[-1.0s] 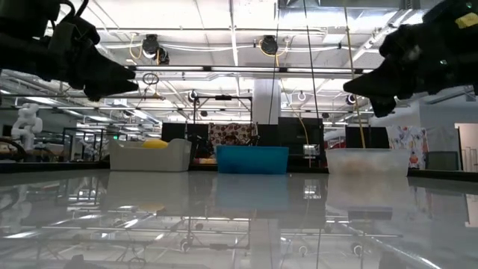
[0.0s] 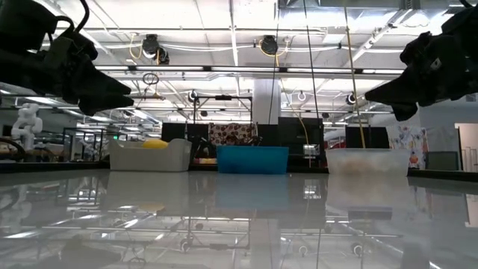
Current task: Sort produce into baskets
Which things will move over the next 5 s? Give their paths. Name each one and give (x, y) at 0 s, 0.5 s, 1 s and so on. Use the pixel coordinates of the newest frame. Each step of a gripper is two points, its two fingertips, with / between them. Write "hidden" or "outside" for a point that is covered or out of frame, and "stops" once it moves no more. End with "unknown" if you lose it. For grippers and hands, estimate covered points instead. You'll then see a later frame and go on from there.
robot's right gripper: (365, 97)/(365, 97) (365, 103)/(365, 103) (365, 110)/(365, 110) stops

